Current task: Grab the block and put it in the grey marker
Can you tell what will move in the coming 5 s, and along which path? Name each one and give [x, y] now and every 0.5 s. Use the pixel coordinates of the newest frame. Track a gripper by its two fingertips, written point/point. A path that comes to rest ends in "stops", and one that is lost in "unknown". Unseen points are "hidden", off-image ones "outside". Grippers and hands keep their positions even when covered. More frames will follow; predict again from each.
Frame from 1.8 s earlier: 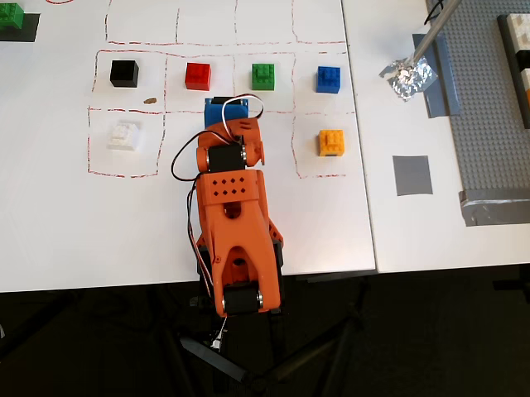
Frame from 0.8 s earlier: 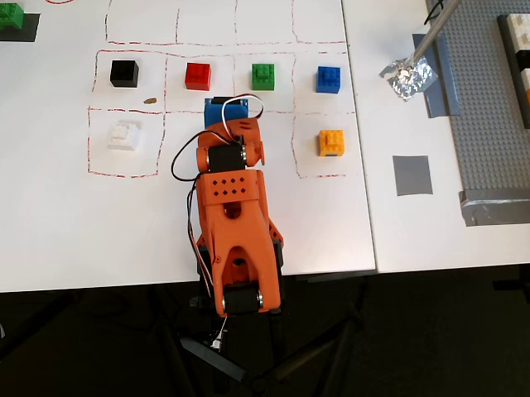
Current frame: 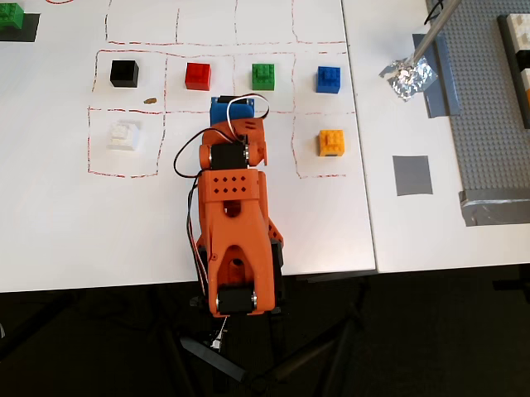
gripper: [230, 112]/[230, 112] [202, 80]/[202, 80] [137, 153]/[137, 153] [101, 158]/[105, 144] [108, 163]/[112, 135] [135, 172]/[139, 141] [137, 163]/[143, 127] [141, 160]/[146, 128] [139, 151]/[142, 132] [146, 156]/[149, 137] [143, 117]/[160, 97]

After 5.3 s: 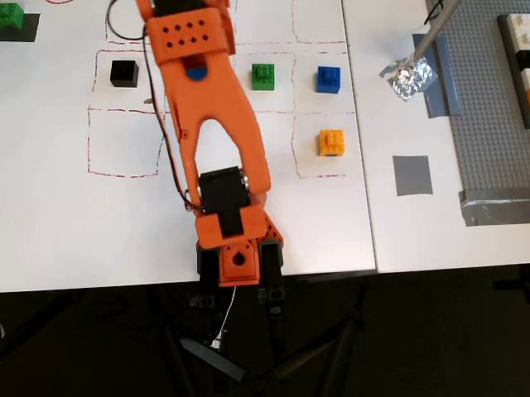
gripper: [206, 105]/[230, 94] [306, 145]/[332, 139] [384, 164]/[409, 160] [400, 178]/[422, 175] [405, 178]/[426, 175] [401, 181]/[436, 176] [397, 181]/[434, 176] [385, 171]/[418, 167] [284, 156]/[284, 156] [247, 125]/[247, 125] [238, 118]/[238, 118]

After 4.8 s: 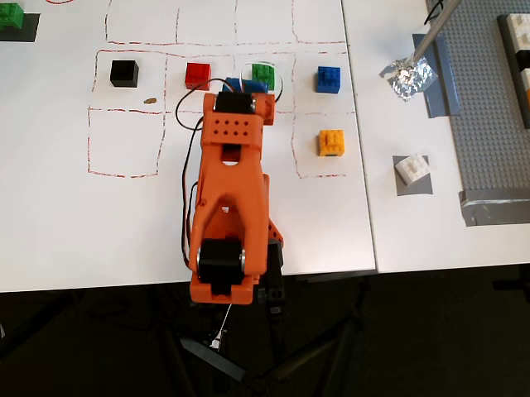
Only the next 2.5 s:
gripper: [242, 112]/[242, 112] [235, 113]/[235, 113] [232, 112]/[232, 112] stops

